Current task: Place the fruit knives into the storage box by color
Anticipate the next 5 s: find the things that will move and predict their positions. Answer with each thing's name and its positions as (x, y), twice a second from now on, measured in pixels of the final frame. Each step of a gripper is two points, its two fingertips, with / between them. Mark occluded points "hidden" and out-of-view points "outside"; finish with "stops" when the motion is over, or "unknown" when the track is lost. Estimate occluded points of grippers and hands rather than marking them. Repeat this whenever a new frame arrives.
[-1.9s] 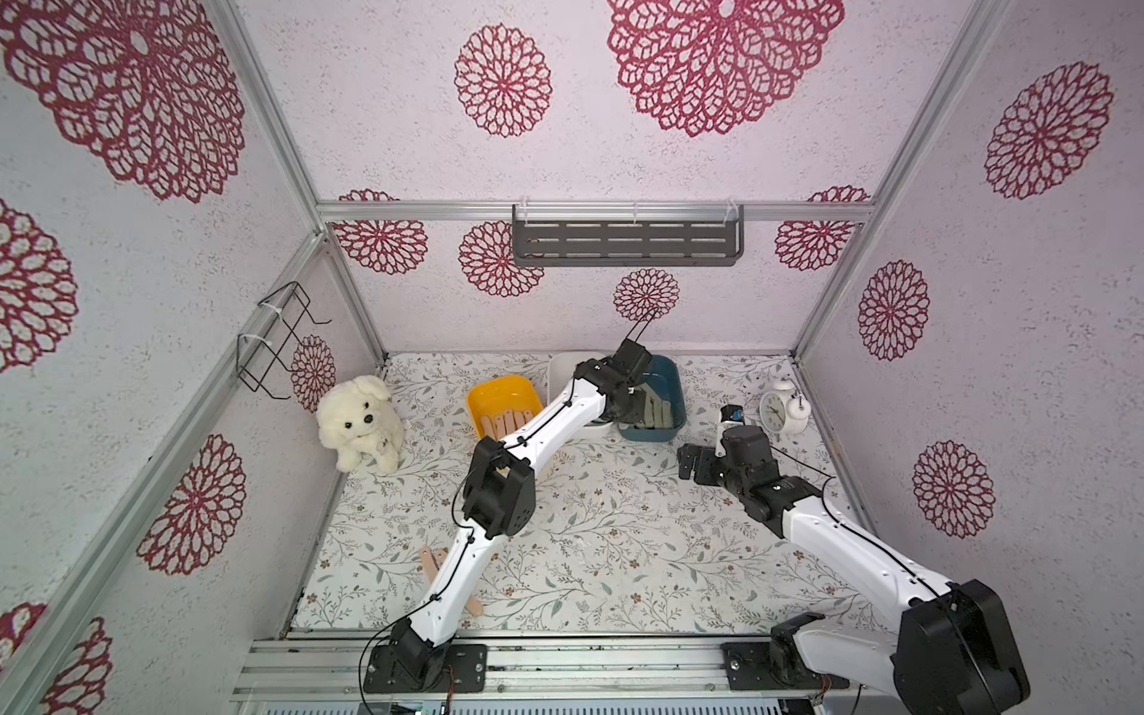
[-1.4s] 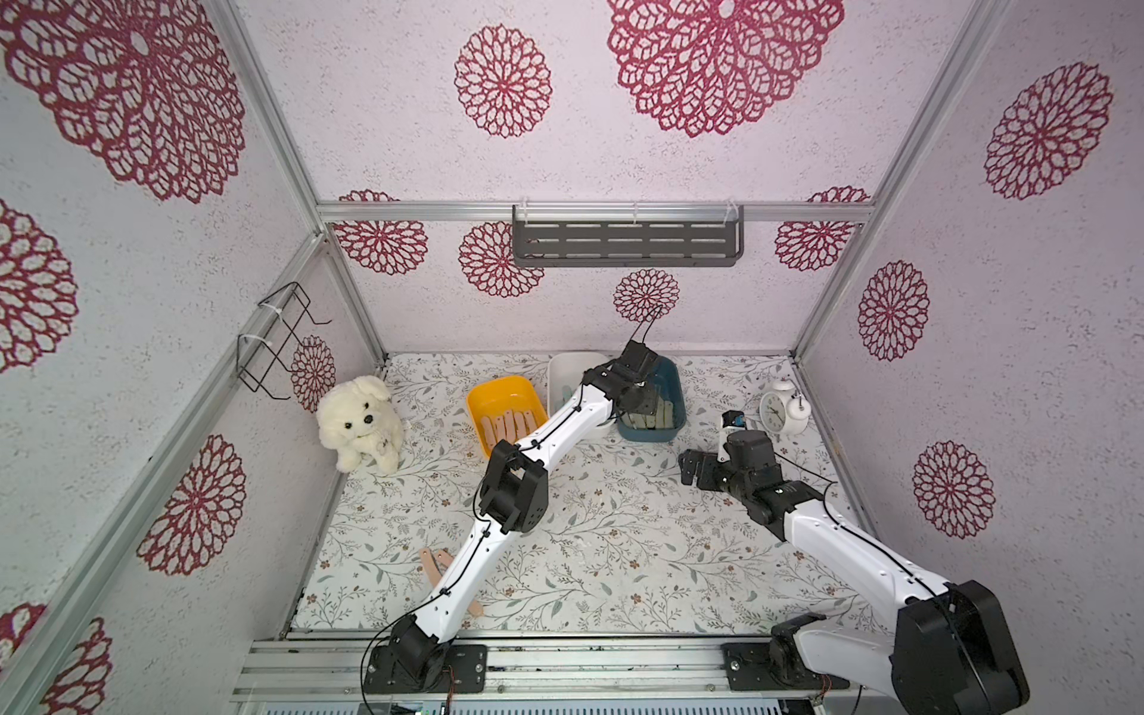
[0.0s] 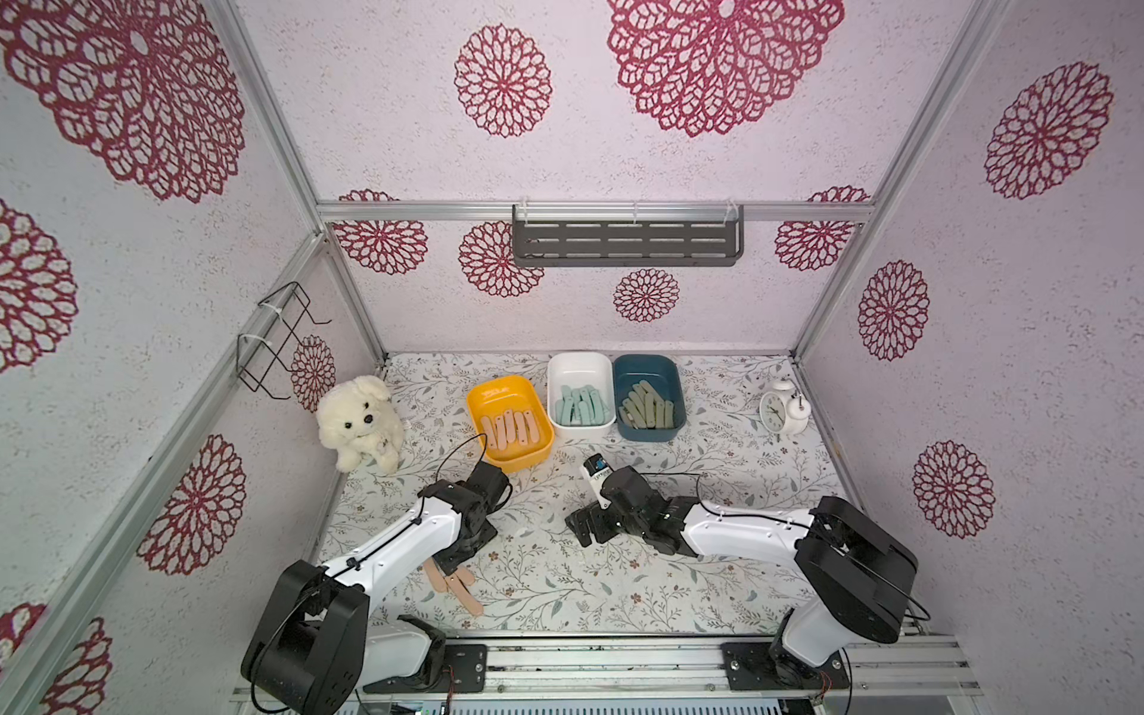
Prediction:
pink fruit knife: (458, 568) (458, 568) (462, 563) (458, 521) (451, 490) (451, 481) (461, 465) hidden hidden (509, 427) (509, 427)
pink fruit knife: (463, 595) (463, 591) (466, 607) (467, 611) (467, 611) hidden (506, 572) (542, 527) (570, 492) hidden (526, 425)
robot's left gripper: (447, 562)/(472, 538) (444, 577)/(464, 555) (457, 559)/(465, 550) (461, 503)/(468, 496) (437, 479)/(445, 471) (436, 479)/(445, 472) (457, 455)/(466, 449) (501, 416)/(509, 413) (489, 419)/(526, 406) (435, 454)/(477, 429) (405, 550)/(445, 514)
robot's right gripper: (568, 519)/(602, 500) (572, 519)/(606, 500) (572, 521)/(606, 502) (512, 576)/(538, 545) (460, 627)/(477, 595) (469, 617)/(478, 602) (521, 580)/(527, 572) (582, 542)/(589, 538) (566, 478)/(574, 474) (527, 425)/(534, 422) (492, 397)/(518, 385)

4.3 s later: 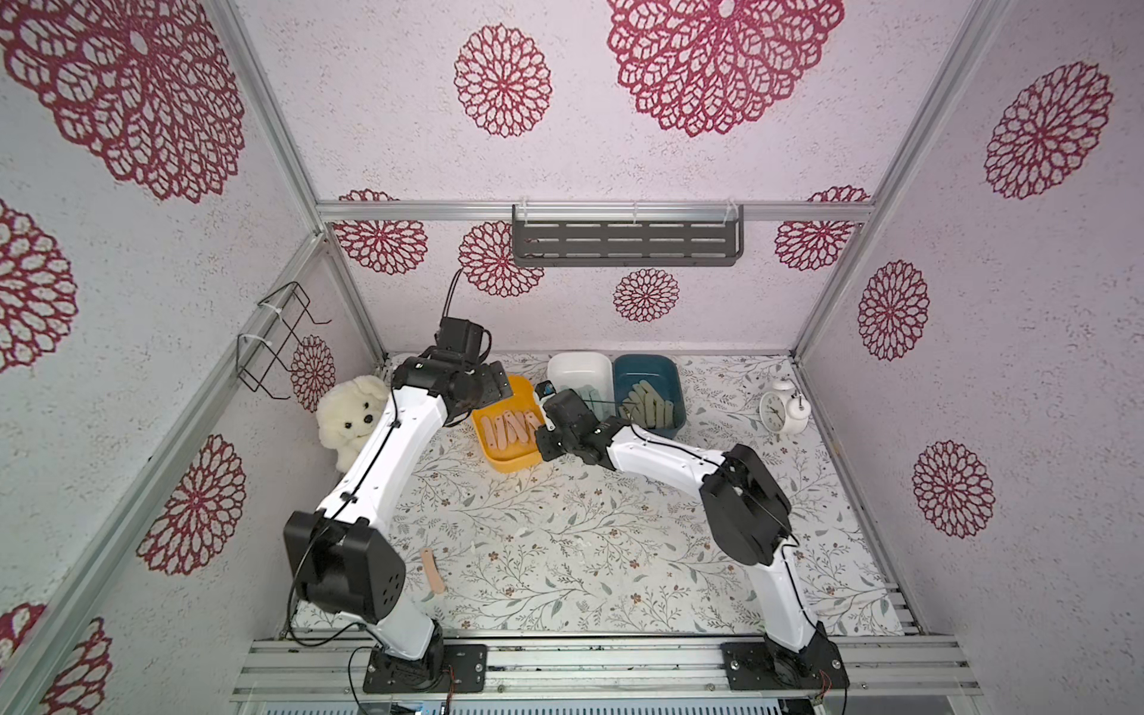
pink fruit knife: (433, 572) (433, 572) (434, 570) (443, 562) (456, 554) (469, 537) (481, 496) (497, 437) stops
robot's left gripper: (454, 409)/(496, 387) (415, 527)/(457, 498) (418, 581)/(452, 544) (434, 573)/(457, 542) (447, 554)/(456, 541) (460, 549)/(467, 542) (468, 467)/(477, 461) (482, 426)/(501, 421) (457, 414)/(500, 400) (423, 475)/(467, 458) (412, 466)/(456, 457)
robot's right gripper: (539, 434)/(546, 431) (499, 404)/(520, 394) (475, 417)/(504, 399) (488, 395)/(525, 373) (569, 402)/(610, 383) (594, 438)/(633, 422) (597, 452)/(636, 438) (599, 446)/(638, 432) (650, 448)/(693, 436) (720, 477)/(768, 474) (744, 460)/(791, 466)

